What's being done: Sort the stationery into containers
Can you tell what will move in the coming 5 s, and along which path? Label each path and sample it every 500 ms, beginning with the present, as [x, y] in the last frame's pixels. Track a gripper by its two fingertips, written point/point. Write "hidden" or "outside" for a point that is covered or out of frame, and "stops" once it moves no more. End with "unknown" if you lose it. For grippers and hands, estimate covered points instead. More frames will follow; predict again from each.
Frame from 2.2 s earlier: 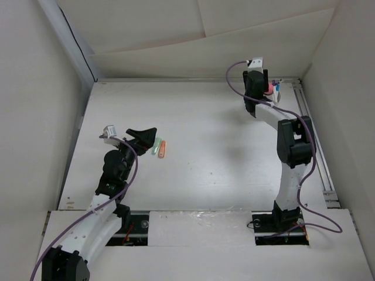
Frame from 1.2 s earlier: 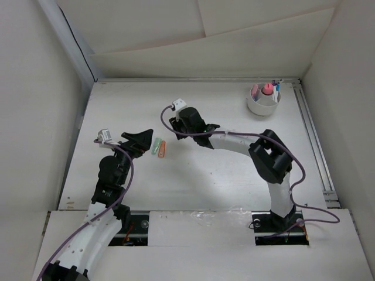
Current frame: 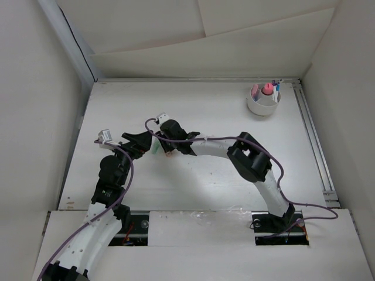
orange correction tape pen: [166, 148] [180, 150] [182, 150] [183, 151] [191, 143] [226, 105] [255, 89] [254, 91] hidden hidden hidden
robot's right gripper: [163, 146]/[167, 143] [176, 148]/[179, 146] [178, 146]/[185, 141] [177, 146]/[182, 142] [180, 142]/[183, 141] [226, 91]/[230, 90] [255, 73]/[259, 73] [257, 73]/[261, 73] [256, 78]/[259, 78] [255, 84]/[259, 83] [255, 78]/[262, 77]

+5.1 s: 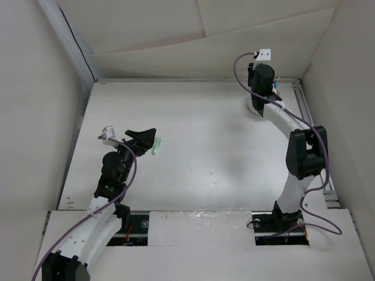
green correction tape pen: [156, 146] [156, 146] [156, 146] [156, 146] [161, 146] [182, 138] [206, 123] hidden hidden hidden hidden
robot's left gripper: [142, 136]/[154, 128] [138, 137]/[149, 129] [131, 138]/[142, 130] [132, 139]/[143, 131] [132, 139]/[143, 131] [134, 139]/[145, 131] [136, 138]/[147, 130] stops
robot's right gripper: [253, 73]/[259, 73] [184, 112]/[187, 110] [154, 140]/[164, 134] [153, 146]/[162, 140] [156, 142]/[161, 139] [174, 145]/[178, 142] [232, 91]/[237, 91] [251, 80]/[256, 79] [259, 78]/[263, 77] [258, 81]/[263, 79] [255, 82]/[259, 81]

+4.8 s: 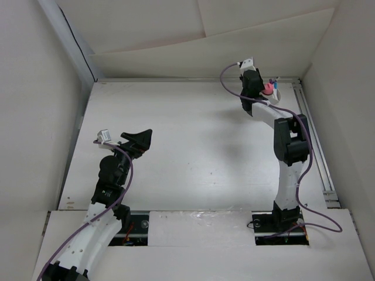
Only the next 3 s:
robot's left gripper: [139, 137]/[150, 129] [139, 137]/[150, 129] [139, 137]/[150, 129] [138, 137]/[149, 129] [138, 136]/[149, 129] [142, 137]/[154, 131] [154, 137]/[167, 131]
robot's right gripper: [257, 81]/[261, 80] [255, 83]/[260, 81] [255, 88]/[259, 86] [254, 88]/[261, 86] [252, 89]/[264, 87] [222, 93]/[243, 91] [208, 137]/[227, 130]

